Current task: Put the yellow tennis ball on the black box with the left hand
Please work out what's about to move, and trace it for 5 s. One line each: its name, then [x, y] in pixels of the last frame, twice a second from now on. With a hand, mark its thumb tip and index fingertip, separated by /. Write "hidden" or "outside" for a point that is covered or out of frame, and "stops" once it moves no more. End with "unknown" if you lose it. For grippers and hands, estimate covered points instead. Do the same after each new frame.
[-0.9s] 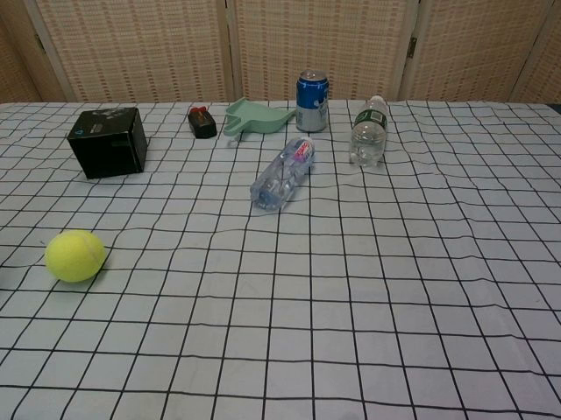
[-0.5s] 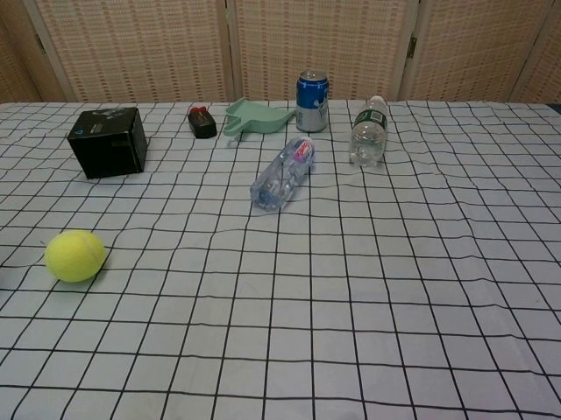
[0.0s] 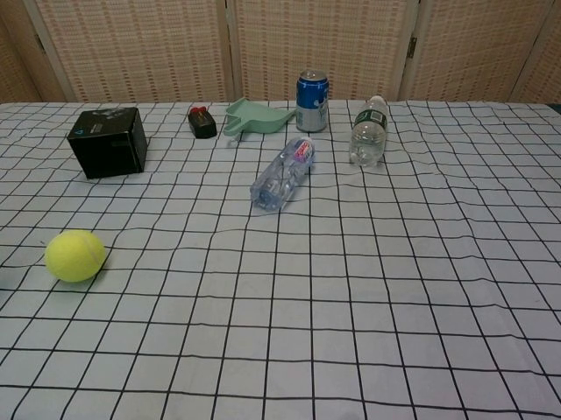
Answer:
yellow tennis ball: [75, 255] [75, 255] [75, 255] [75, 255] [76, 254] [77, 248] [81, 239] [89, 225] [95, 215] [99, 207] [102, 199]
left robot hand: outside outside outside [6, 303]/[18, 315] [25, 297]/[38, 312] [42, 292]/[53, 304] [58, 282]/[66, 293] [70, 268]/[75, 276] [81, 259]/[82, 264] [87, 253]/[86, 256] [89, 244]/[88, 247]

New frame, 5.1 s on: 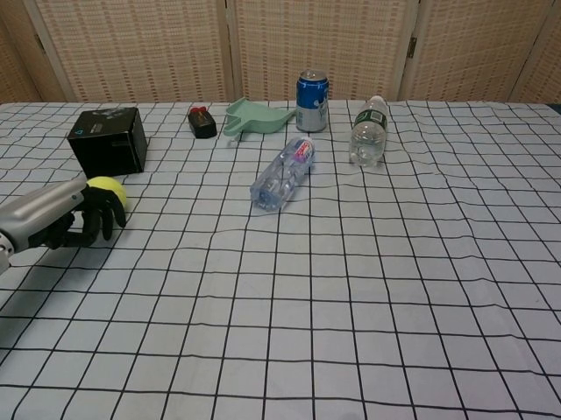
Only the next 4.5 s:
yellow tennis ball: [103, 197] [104, 188] [102, 183] [103, 175] [104, 169] [107, 160] [105, 155] stops
left robot hand: [89, 241]/[89, 244] [83, 228]/[81, 232] [85, 221]/[84, 223] [82, 214]/[77, 215] [93, 218]/[95, 216] [102, 212]/[107, 209] [120, 189]/[144, 167] [127, 189]/[153, 158] [123, 188]/[150, 154] [62, 174]/[70, 179]

